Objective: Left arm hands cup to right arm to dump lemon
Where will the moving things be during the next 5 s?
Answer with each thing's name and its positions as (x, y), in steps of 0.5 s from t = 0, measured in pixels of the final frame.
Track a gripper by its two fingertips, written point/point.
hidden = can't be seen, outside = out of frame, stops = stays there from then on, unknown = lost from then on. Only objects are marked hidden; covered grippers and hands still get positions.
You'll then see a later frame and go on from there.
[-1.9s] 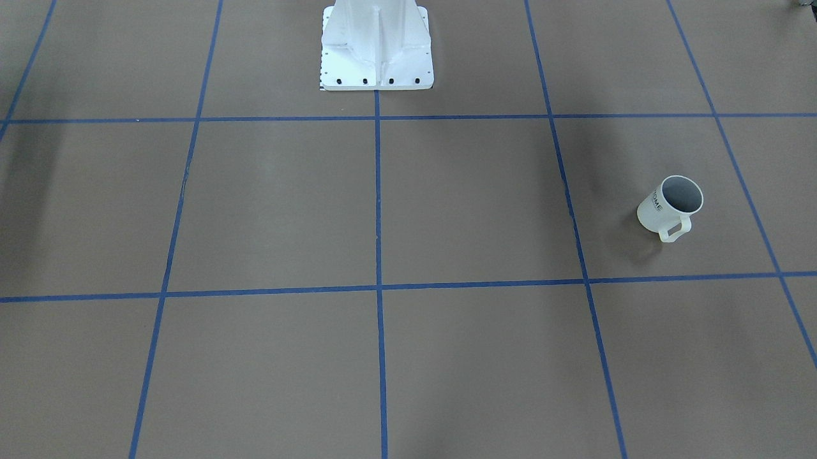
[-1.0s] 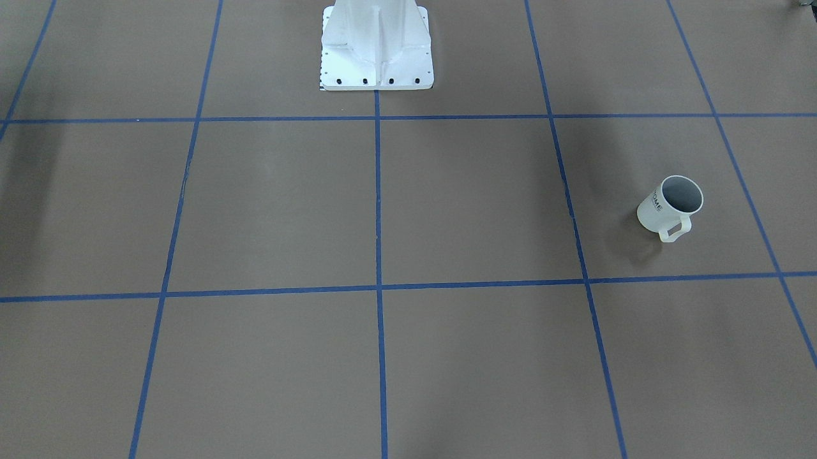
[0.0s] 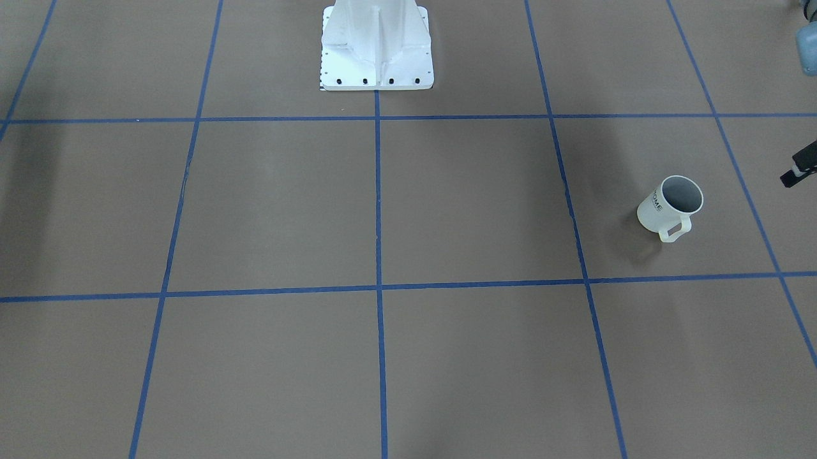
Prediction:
white mug: (670, 208) (670, 208) (670, 208) (670, 208) (665, 206) (659, 204) (654, 202) (625, 223) (594, 245) (564, 274) (534, 324)
yellow-green lemon: hidden hidden hidden hidden hidden hidden hidden hidden hidden (556, 276) (524, 326)
robot's left gripper: (809, 181)/(768, 179) (751, 185)/(714, 191) (721, 184)/(684, 189) (706, 184)/(669, 189) (704, 193)/(668, 197) (689, 195)/(667, 197) (667, 190)/(666, 190) (645, 191)/(644, 191) (613, 209)/(611, 210) (583, 244)/(582, 245) (549, 292)/(548, 294)
robot's right gripper: outside outside outside outside outside outside outside outside outside (140, 261)/(75, 291) (256, 250)/(199, 280)

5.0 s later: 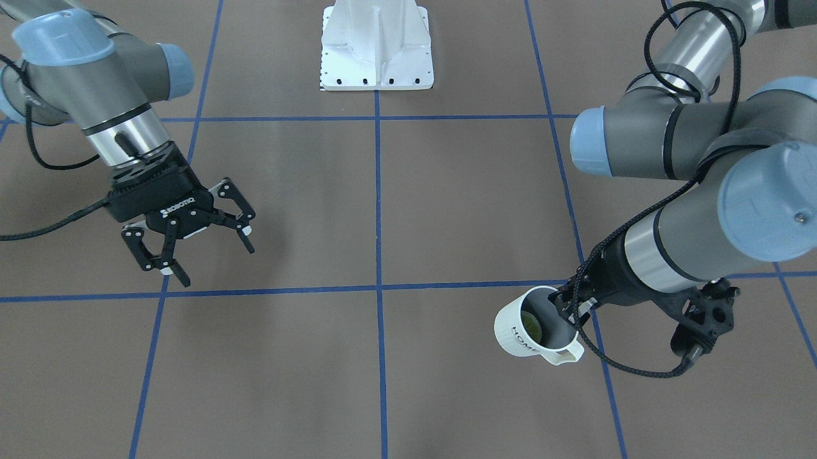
white mug: (537, 325) (489, 316) (441, 307) (392, 297) (371, 276) (351, 253) (334, 235) (332, 232) (329, 228) stops
yellow-green lemon: (527, 326) (480, 318) (433, 310) (386, 302) (364, 280) (343, 257) (326, 238) (325, 235) stops
robot's left gripper: (552, 290)/(551, 292) (498, 289)/(497, 291) (449, 281)/(448, 282) (414, 270)/(413, 271) (377, 246)/(376, 248) (363, 229)/(362, 231) (356, 213)/(354, 214) (354, 209)/(353, 210) (352, 206)/(350, 207) stops
robot's right gripper: (250, 251)/(193, 281) (308, 232)/(256, 260) (339, 218)/(289, 245) (352, 214)/(305, 240) (354, 216)/(307, 241) (353, 217)/(306, 243) (352, 219)/(304, 244) stops

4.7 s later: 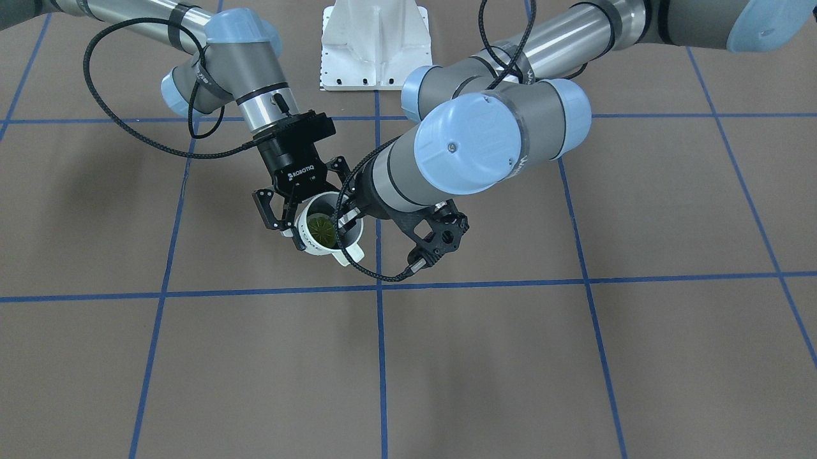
white mug: (328, 226) (324, 227) (320, 229) (234, 232) (74, 237) hidden hidden hidden hidden hidden hidden
robot's left gripper: (351, 204)/(350, 206) (361, 196)/(338, 214) (385, 195)/(343, 230) (423, 219)/(385, 258) (440, 226)/(403, 267) (450, 228)/(414, 270) (457, 228)/(422, 270) (476, 232)/(438, 272) (546, 239)/(508, 268) (621, 226)/(583, 238) (645, 205)/(600, 216)
robot's right gripper: (349, 224)/(303, 247) (350, 224)/(307, 246) (339, 229)/(296, 250) (239, 255)/(185, 271) (84, 257)/(19, 269) outside outside outside outside outside outside

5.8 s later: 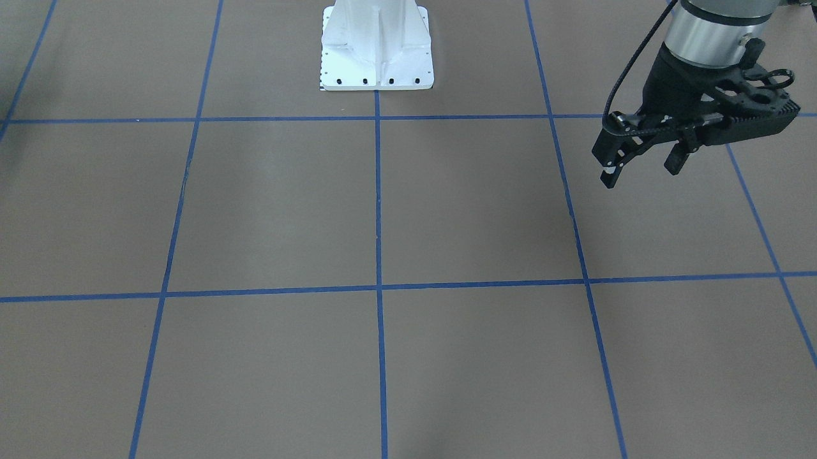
robot's left gripper: (656, 171)/(601, 182) (655, 170)/(599, 180) (653, 168)/(596, 178) (644, 154)/(584, 166) (639, 146)/(578, 159) (638, 146)/(576, 159) (636, 145)/(574, 158) (636, 146)/(574, 158) (632, 146)/(571, 158) stops

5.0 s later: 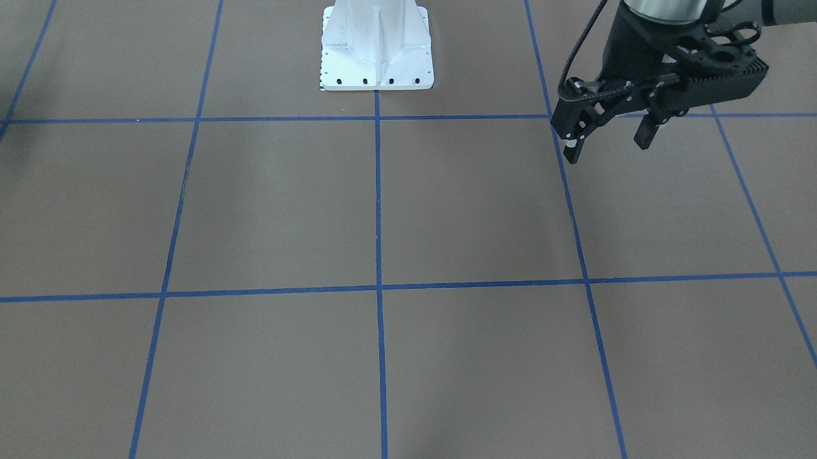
white mug: hidden hidden hidden hidden hidden hidden (217, 226) (251, 211) (288, 194) (300, 190) (303, 190)
robot's left gripper: (628, 146)/(567, 158) (615, 147)/(555, 158) (589, 148)/(530, 157) (526, 157)/(473, 162) (476, 159)/(426, 167) (453, 160)/(401, 164) (473, 187)/(427, 182) (457, 182)/(413, 182) (435, 192)/(389, 194) (421, 188)/(374, 189) (398, 184)/(349, 184)
robot's right gripper: outside outside outside outside (4, 274)/outside (180, 263)/(115, 273) (250, 240)/(191, 249) (288, 224)/(233, 227) (317, 208)/(263, 208) (320, 206)/(269, 204) (320, 206)/(271, 203)

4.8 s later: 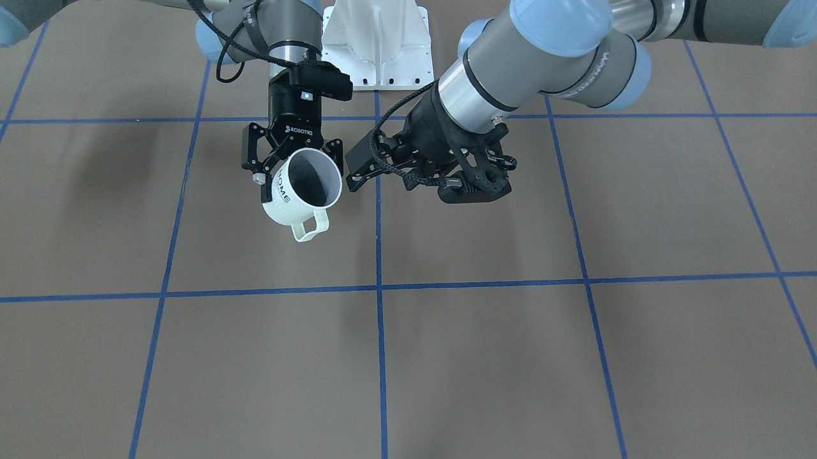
white mug: (303, 190) (305, 189) (307, 189) (308, 189) (308, 189) (307, 189) (307, 190) (306, 190) (308, 194) (378, 247) (449, 300)
robot's left gripper: (405, 185)/(356, 185) (390, 185)/(341, 185) (373, 186)/(328, 187) (358, 186)/(325, 186) (353, 186)/(327, 186) (346, 185)/(328, 185) (342, 183)/(328, 183) (337, 184)/(334, 184) (339, 187)/(336, 187) (365, 214)/(362, 215) (444, 271)/(441, 272)
robot's right gripper: (319, 206)/(270, 203) (320, 206)/(272, 203) (324, 205)/(276, 202) (326, 205)/(278, 202) (327, 205)/(278, 202) (326, 205)/(278, 202) (326, 205)/(278, 202) (329, 202)/(275, 199) (326, 203)/(272, 200) (325, 203)/(271, 200) (314, 215)/(257, 215)

